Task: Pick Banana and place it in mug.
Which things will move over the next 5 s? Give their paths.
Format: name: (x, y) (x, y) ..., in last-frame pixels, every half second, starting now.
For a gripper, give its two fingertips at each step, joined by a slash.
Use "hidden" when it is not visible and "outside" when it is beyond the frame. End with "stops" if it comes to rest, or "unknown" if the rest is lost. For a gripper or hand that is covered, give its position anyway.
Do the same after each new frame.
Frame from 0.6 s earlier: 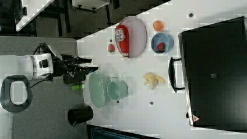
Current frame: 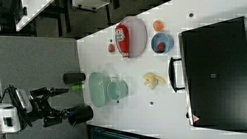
yellow peeled plush banana: (154, 80) (154, 80) (154, 80) (154, 80) (154, 80) (153, 80) (147, 79) (131, 82) (112, 85) (92, 88) (91, 91)
black robot gripper: (69, 90)/(78, 109) (92, 87)/(102, 101) (115, 84)/(126, 93) (136, 81)/(148, 87) (144, 81)/(154, 85) (149, 81)/(158, 83) (146, 82)/(152, 84) (130, 85)/(136, 87) (111, 89)/(116, 91) (91, 94)/(97, 95) (90, 96)/(95, 97)

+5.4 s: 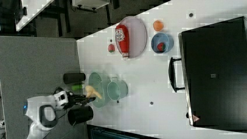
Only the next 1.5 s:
yellow peeled plush banana: (92, 93) (101, 93) (110, 93) (117, 93)
black robot gripper: (91, 97)/(96, 99) (88, 94)/(94, 98) (85, 90)/(93, 97) (83, 87)/(91, 97)

